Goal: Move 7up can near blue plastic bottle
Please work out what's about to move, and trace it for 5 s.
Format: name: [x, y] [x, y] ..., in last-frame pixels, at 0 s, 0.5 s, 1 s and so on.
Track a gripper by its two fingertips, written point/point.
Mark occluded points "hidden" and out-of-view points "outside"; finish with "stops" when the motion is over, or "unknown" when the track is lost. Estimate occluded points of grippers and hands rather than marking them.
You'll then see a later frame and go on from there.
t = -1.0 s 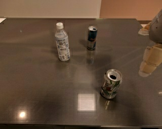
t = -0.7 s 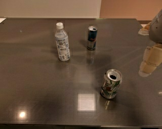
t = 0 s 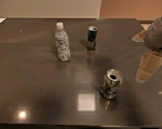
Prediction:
green and silver 7up can: [111, 84] [111, 84] [111, 84] [111, 84] [105, 72] [95, 55] [106, 72] [106, 73] [105, 73] [107, 73] [114, 76]
robot gripper: [133, 39]/[139, 81] [124, 48]/[134, 92] [115, 57]/[129, 102] [109, 61]/[123, 106] [99, 55]/[110, 89] [88, 44]/[93, 60] [99, 62]/[104, 77] [99, 62]/[104, 78] [99, 62]/[103, 77] [99, 57]/[105, 80] [99, 46]/[111, 91]

